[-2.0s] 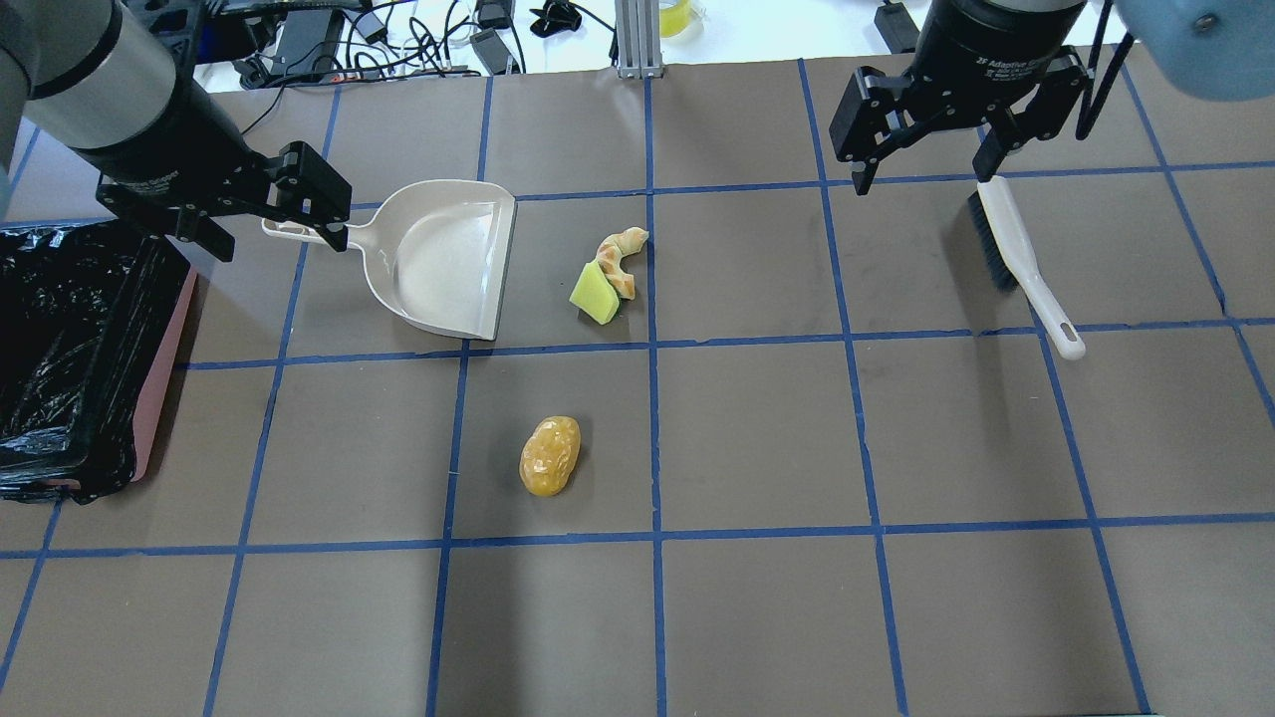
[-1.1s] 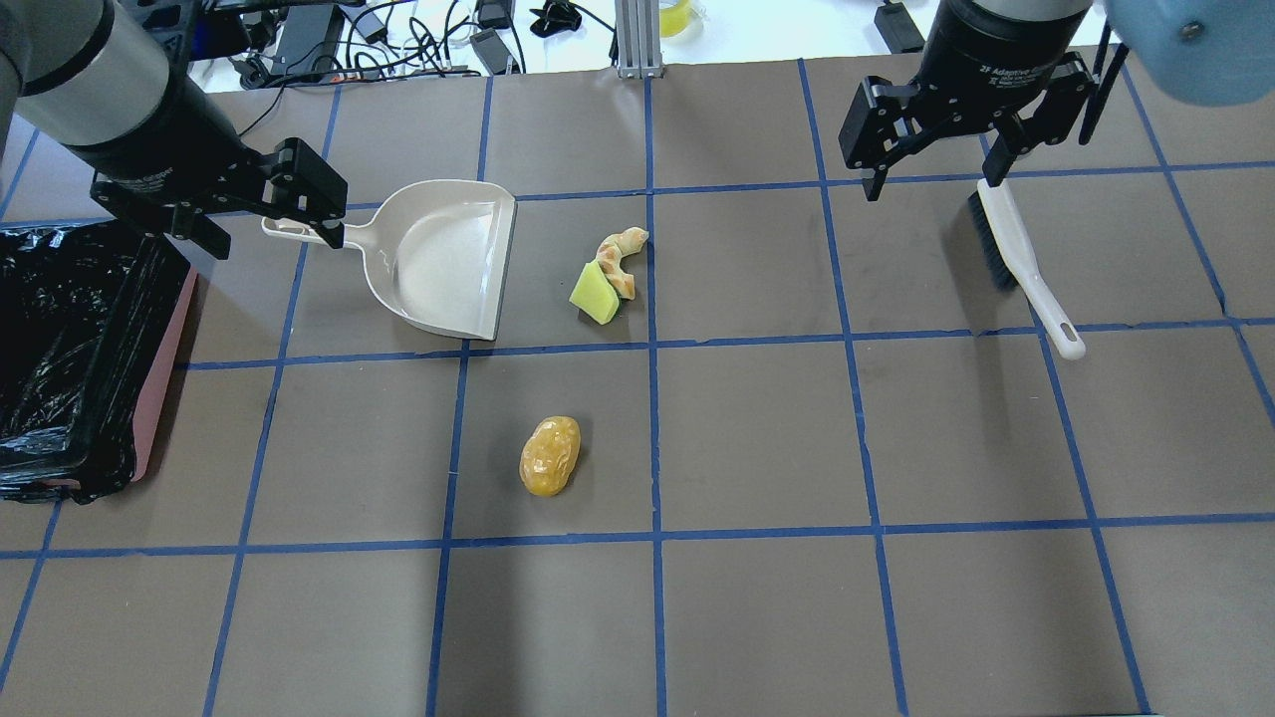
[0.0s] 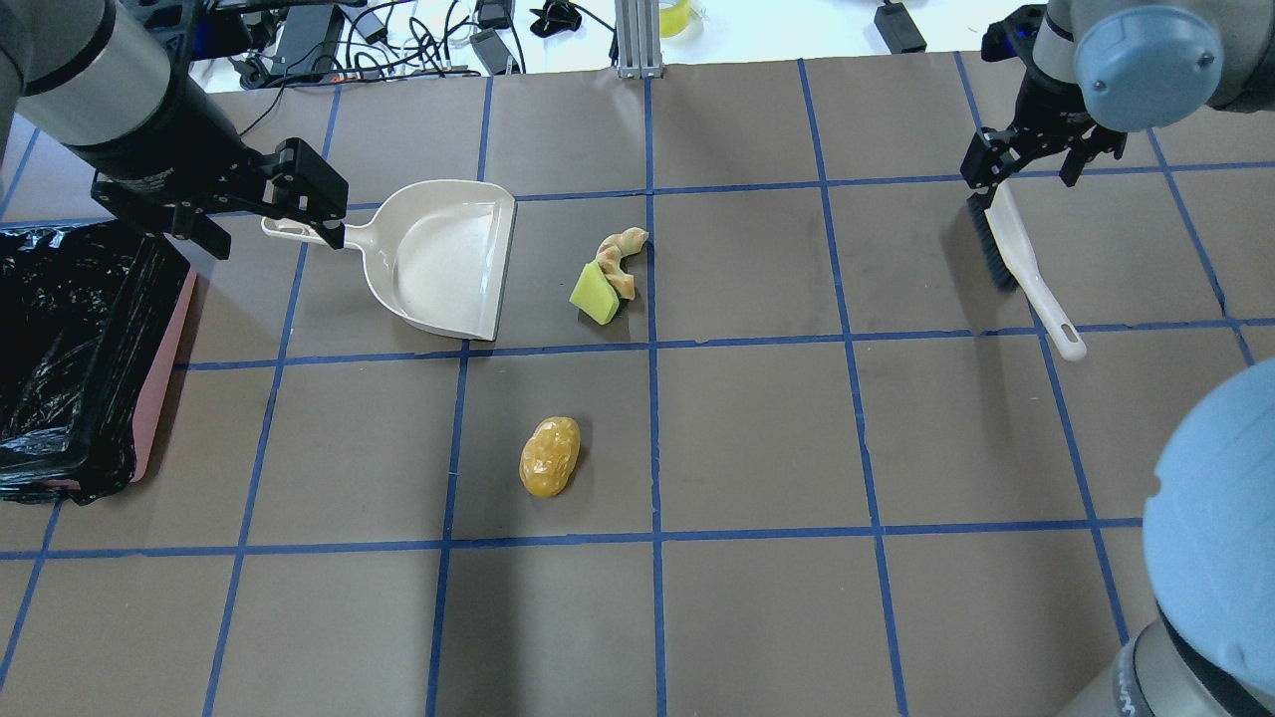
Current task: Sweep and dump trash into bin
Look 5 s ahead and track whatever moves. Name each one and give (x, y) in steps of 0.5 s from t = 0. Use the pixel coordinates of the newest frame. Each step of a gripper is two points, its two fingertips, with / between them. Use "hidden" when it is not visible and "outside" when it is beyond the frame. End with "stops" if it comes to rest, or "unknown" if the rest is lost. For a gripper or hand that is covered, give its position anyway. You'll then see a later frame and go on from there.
white hand brush with black bristles: (1020, 255) (1020, 255) (1020, 255) (1020, 255) (1016, 256) (1010, 254) (1016, 237) (980, 195) (914, 201) (898, 210) (883, 219)
robot's left gripper: (235, 251)/(339, 239) (235, 251)/(339, 239) (234, 250)/(337, 238) (232, 250)/(336, 238) (231, 247)/(335, 235) (231, 248)/(335, 236) (227, 250)/(332, 239) (243, 248)/(337, 203) (259, 228)/(314, 152) (289, 238)/(319, 165) (305, 220)/(327, 155)
robot's right gripper: (984, 205)/(1062, 186) (1023, 274)/(1096, 260) (1026, 324)/(1096, 311) (1031, 344)/(1091, 332) (1036, 351)/(1086, 341) (1049, 351)/(1071, 347) (1054, 334)/(1077, 330) (999, 281)/(1025, 276) (904, 292)/(930, 288) (870, 307)/(896, 305) (869, 311)/(894, 308)

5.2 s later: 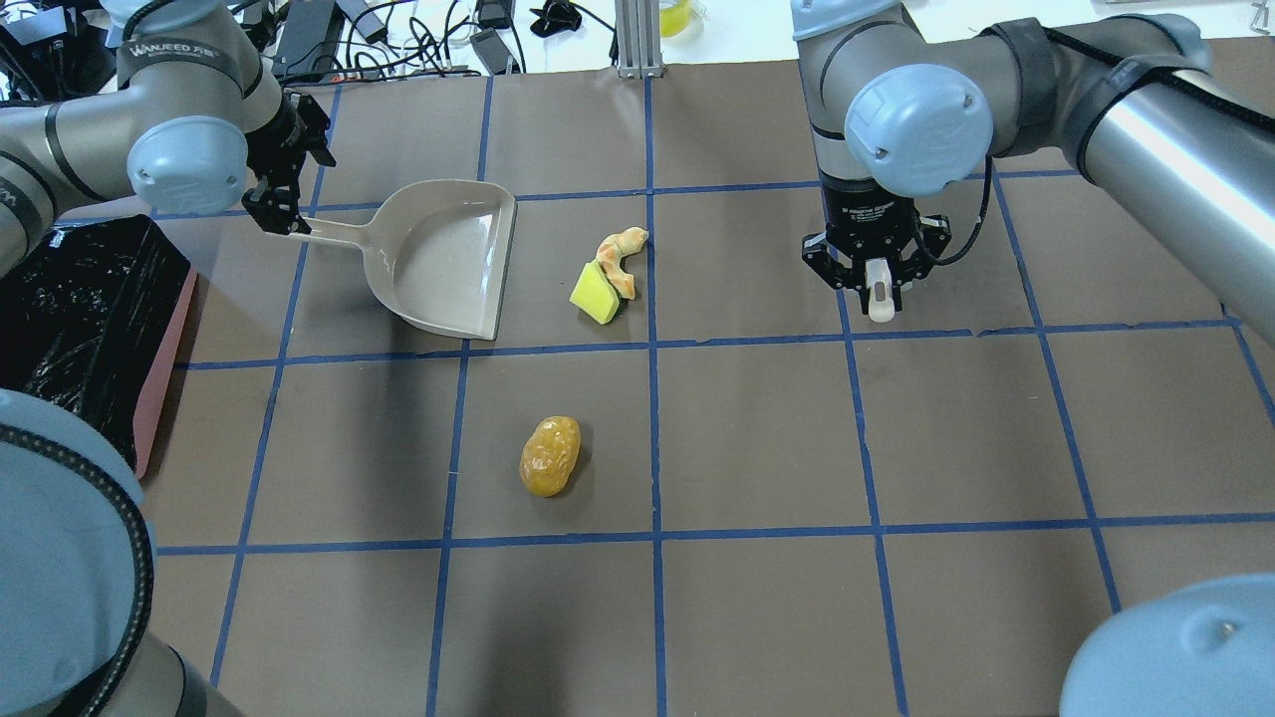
white hand brush with black bristles: (877, 223) (856, 215) (790, 222) (715, 249) (666, 295) (654, 301) (639, 303) (621, 306) (579, 303) (529, 291) (487, 278)
robot's left gripper: (306, 232)/(328, 170) (310, 253)/(331, 196) (316, 260)/(336, 205) (325, 246)/(333, 225) (314, 227)/(321, 206) (338, 237)/(344, 217) (340, 248)/(344, 227) stops
robot's right gripper: (869, 311)/(894, 309) (857, 305)/(882, 303) (785, 302)/(808, 300) (705, 337)/(726, 338) (632, 376)/(652, 380) (622, 383)/(642, 386) (619, 388)/(641, 389) (598, 392)/(620, 393) (547, 388)/(569, 390) (496, 373)/(517, 375) (446, 363)/(467, 366)

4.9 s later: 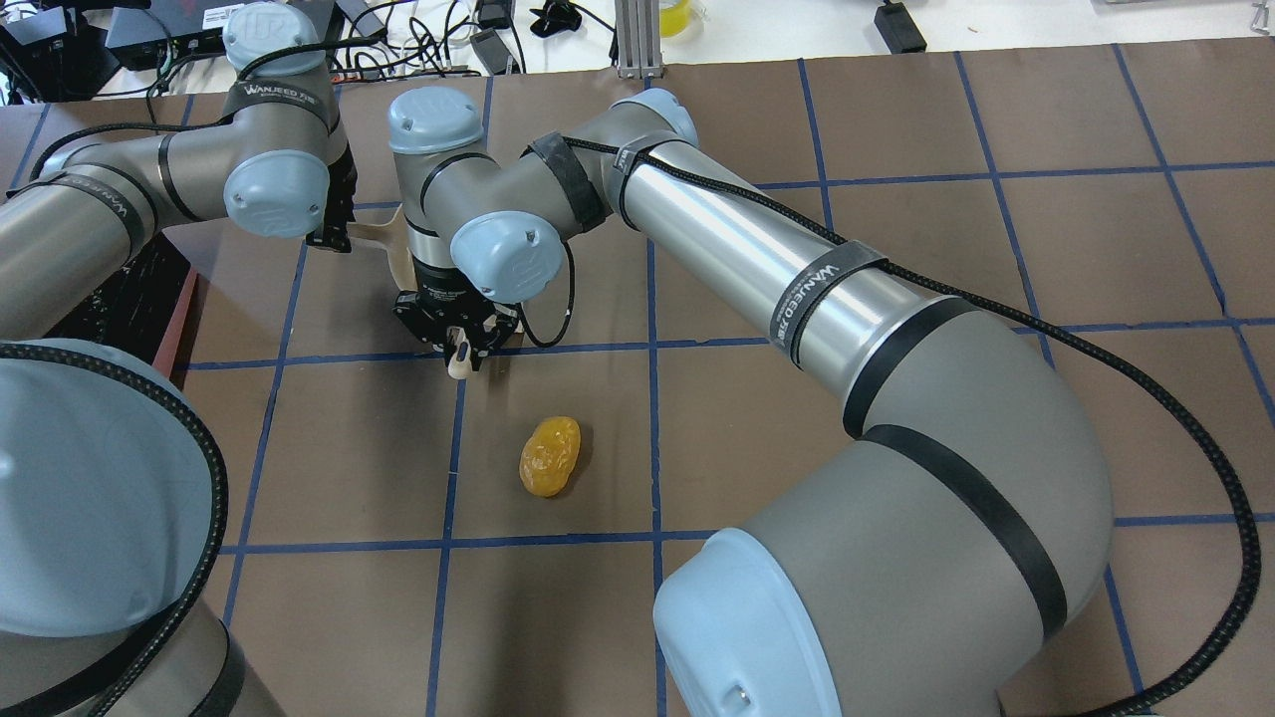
beige dustpan: (442, 251) (442, 251) (442, 252) (438, 278) (426, 331) (412, 377) (420, 386) (428, 395) (432, 400) (436, 397) (446, 389)
white hand brush with black bristles: (484, 281) (498, 265) (577, 228) (661, 273) (678, 416) (618, 508) (576, 489) (534, 471) (484, 446) (493, 411) (591, 348)
yellow sponge piece: hidden (436, 271) (436, 272) (432, 300) (415, 352) (402, 399) (408, 410) (415, 422) (410, 424) hidden (424, 403)
small croissant: hidden hidden (452, 228) (450, 252) (437, 299) (420, 341) hidden hidden hidden hidden (450, 353)
robot's left gripper: (345, 252)/(348, 232) (345, 252)/(349, 232) (344, 251)/(348, 231) (334, 275)/(339, 254) (309, 326)/(316, 303) (299, 383)/(306, 358) (321, 418)/(326, 392) (316, 415)/(320, 389) (319, 415)/(322, 389) (322, 412)/(325, 387) (333, 406)/(336, 381)
robot's right gripper: (453, 364)/(474, 367) (473, 351)/(495, 352) (570, 322)/(593, 321) (660, 375)/(686, 372) (663, 531)/(690, 532) (584, 617)/(608, 621) (553, 618)/(577, 623) (520, 600)/(543, 604) (442, 555)/(466, 560) (449, 528)/(473, 531) (561, 456)/(586, 455)

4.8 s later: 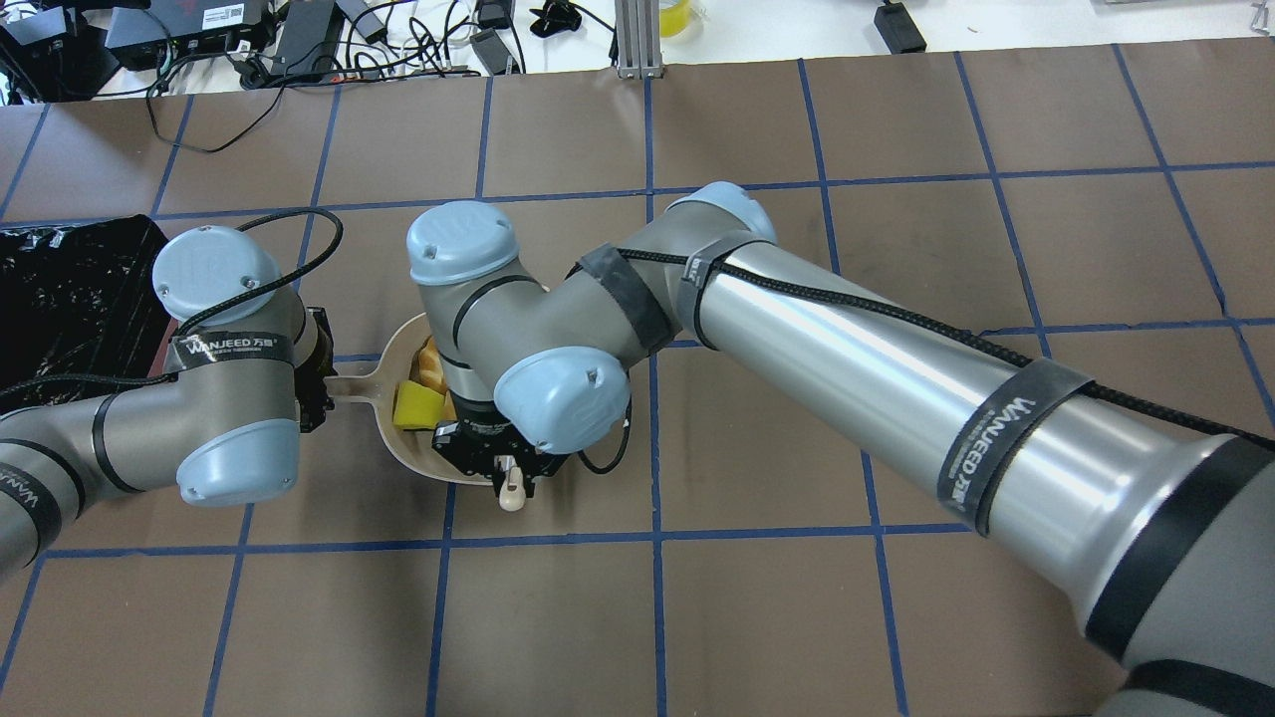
beige dustpan: (440, 394) (453, 384) (447, 327) (364, 274) (236, 253) (100, 261) (28, 283) (10, 283) (0, 278) (0, 248) (0, 212)
white hand brush with black bristles: (518, 390) (678, 296) (830, 218) (941, 192) (1005, 189) (1015, 217) (1020, 234) (1023, 240) (1024, 243) stops
yellow sponge piece: (418, 406) (431, 399) (423, 349) (338, 297) (214, 275) (92, 275) hidden hidden hidden hidden (52, 394)
small croissant: (442, 358) (458, 346) (461, 289) (380, 234) (265, 211) (132, 216) (47, 234) (17, 243) (0, 242) (0, 221) (59, 305)
golden oval bread roll: hidden (482, 406) (477, 351) (390, 299) (266, 279) (121, 291) (26, 315) hidden hidden hidden hidden
robot's left gripper: (329, 408)/(331, 383) (340, 403)/(342, 378) (332, 349)/(336, 324) (246, 298)/(251, 271) (111, 272)/(118, 245) outside outside outside outside outside outside
robot's right gripper: (502, 493)/(526, 494) (661, 404)/(686, 401) (849, 319)/(875, 315) (962, 288)/(987, 285) (1032, 281)/(1056, 278) (1041, 309)/(1063, 307) (1048, 325)/(1071, 323) (1048, 338)/(1071, 337) stops

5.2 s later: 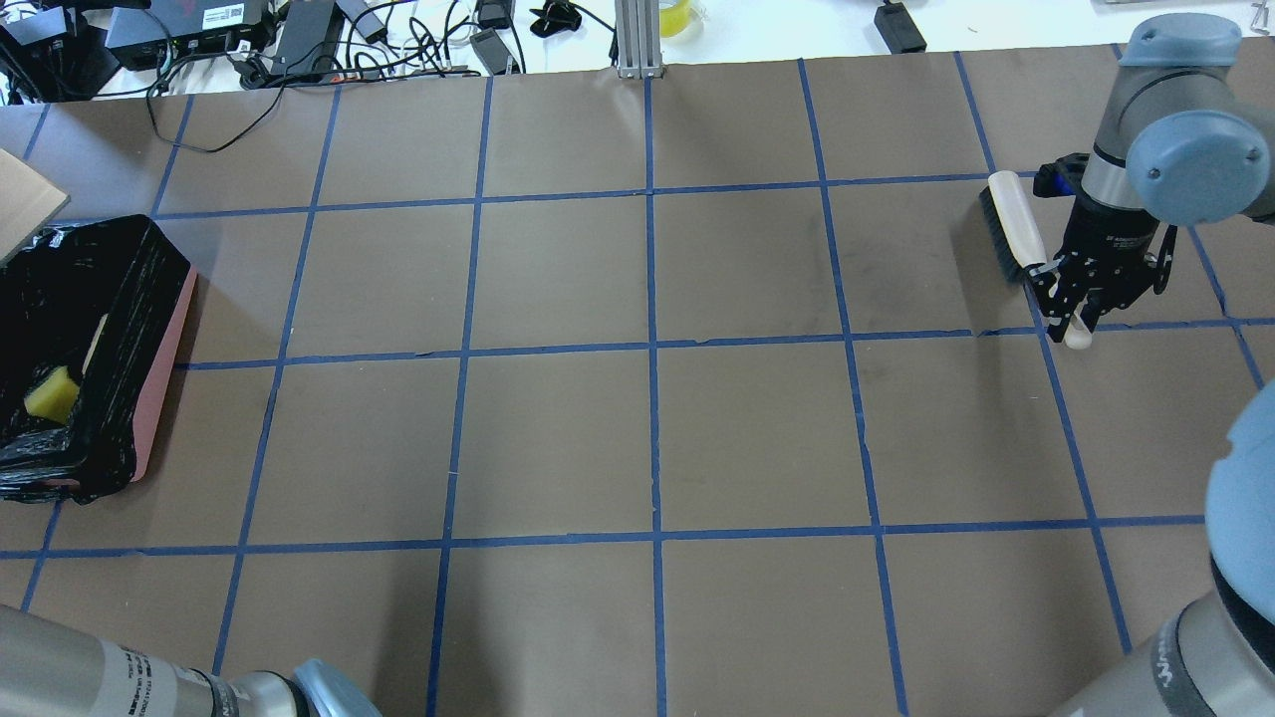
beige dustpan: (0, 199) (0, 177) (0, 155) (0, 140) (6, 130) (93, 131) (226, 144) (348, 182) (413, 211) (430, 230) (438, 238)
robot's left gripper: outside outside outside outside outside outside (88, 87)/(102, 58) (235, 175)/(242, 150) (314, 221)/(319, 198) (330, 236)/(335, 215) (338, 247)/(342, 226)
robot's right gripper: (1055, 340)/(1078, 338) (1052, 340)/(1075, 338) (1048, 340)/(1072, 338) (1035, 332)/(1084, 327) (1041, 266)/(1106, 261) (1094, 184)/(1194, 176) (1082, 162)/(1202, 158) (914, 146)/(1035, 152) (890, 85)/(1006, 88) (903, 106)/(1017, 98) (907, 113)/(1022, 103)

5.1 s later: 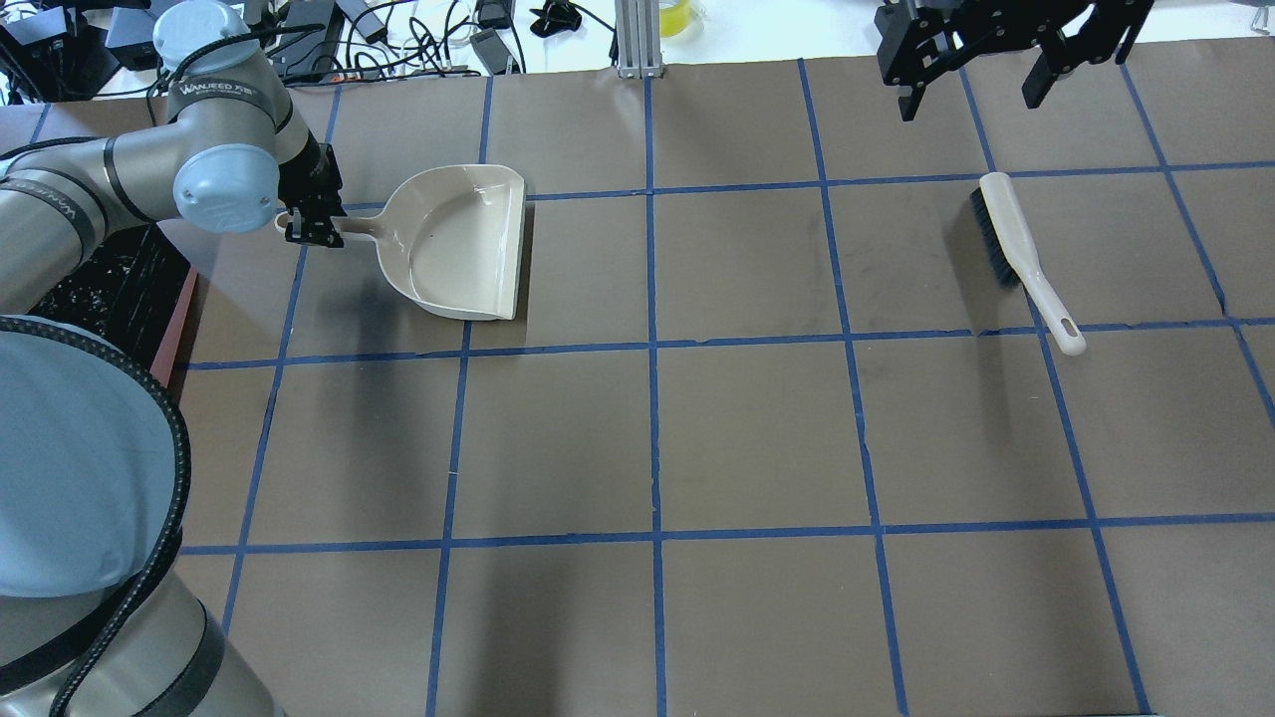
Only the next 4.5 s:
beige dustpan: (438, 239) (438, 240) (434, 237) (431, 239) (427, 241) (411, 247) stops
robot's left gripper: (338, 247)/(342, 227) (337, 248)/(341, 228) (335, 245)/(340, 224) (336, 246)/(340, 226) (331, 247)/(334, 227) (305, 252)/(310, 228) (308, 237)/(315, 209) (303, 200)/(339, 155) (319, 177)/(377, 126) (286, 173)/(369, 131)

